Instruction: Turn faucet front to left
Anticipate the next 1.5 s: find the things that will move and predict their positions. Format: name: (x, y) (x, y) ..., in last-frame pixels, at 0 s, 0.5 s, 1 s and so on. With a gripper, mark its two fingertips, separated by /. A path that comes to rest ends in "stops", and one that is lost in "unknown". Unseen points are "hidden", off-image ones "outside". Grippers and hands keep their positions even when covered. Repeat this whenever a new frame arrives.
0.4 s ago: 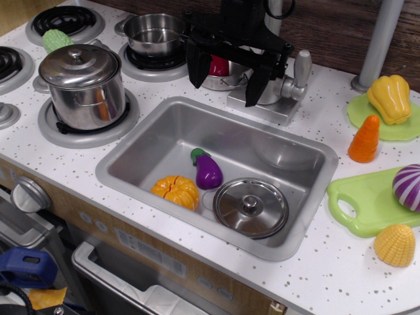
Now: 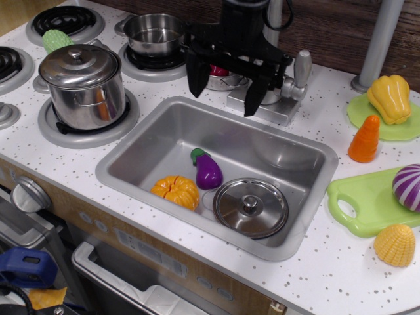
gray faucet spout: (257, 20) (257, 20) (253, 15) (245, 9)
black robot gripper: (196, 97)/(247, 116) (196, 78)/(245, 98) (195, 51)/(241, 68) (193, 36)/(221, 46)

